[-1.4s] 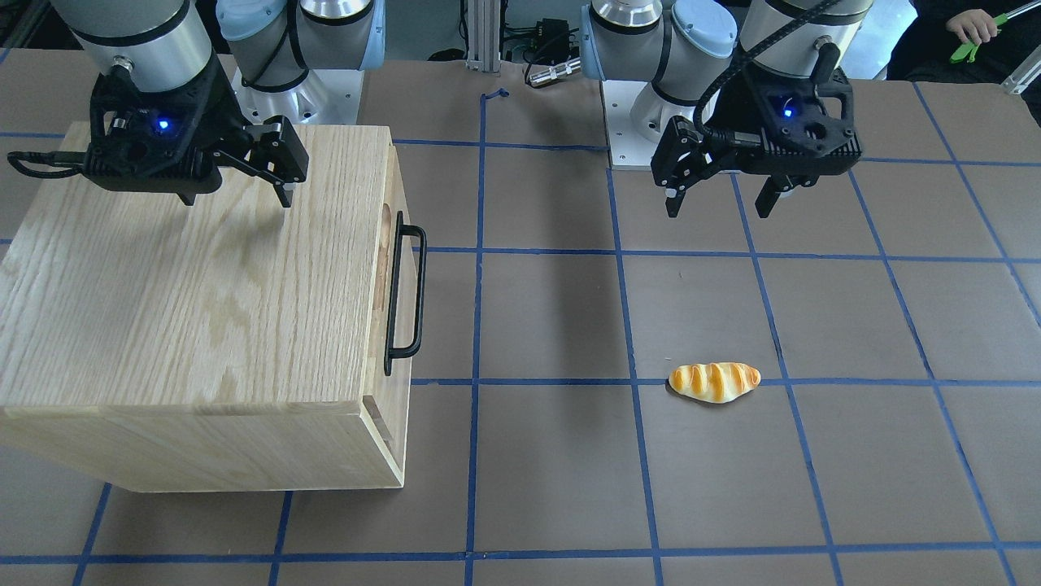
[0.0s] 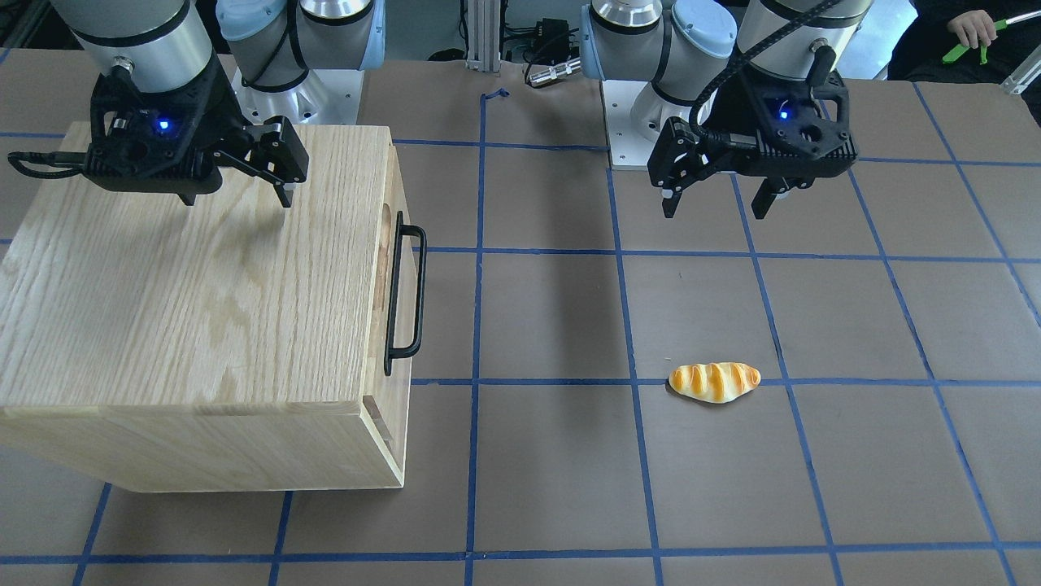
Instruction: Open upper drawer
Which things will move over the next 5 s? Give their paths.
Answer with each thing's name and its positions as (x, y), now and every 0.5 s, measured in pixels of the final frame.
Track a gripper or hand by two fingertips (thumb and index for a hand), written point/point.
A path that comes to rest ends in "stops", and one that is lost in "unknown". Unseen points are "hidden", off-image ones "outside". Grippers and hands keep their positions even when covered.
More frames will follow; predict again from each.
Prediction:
wooden upper drawer with black handle: (290, 295) (290, 295) (290, 295) (290, 295) (291, 295) (302, 295) (334, 295) (426, 296) (485, 296) stops
human hand: (963, 46)/(976, 47) (977, 45)/(988, 51) (987, 44)/(997, 56) (971, 48)/(981, 60) (962, 52)/(972, 64) (982, 58)/(994, 64) (997, 62)/(1010, 65) outside outside outside (986, 68)/(996, 77)
robot's left gripper: (752, 214)/(670, 214) (750, 218)/(668, 218) (686, 249)/(608, 246) (560, 291)/(484, 283) (490, 300)/(417, 285) (483, 313)/(414, 292) (531, 325)/(463, 304) (637, 331)/(571, 319) (702, 314)/(636, 307) (743, 267)/(672, 263) (773, 204)/(697, 205)

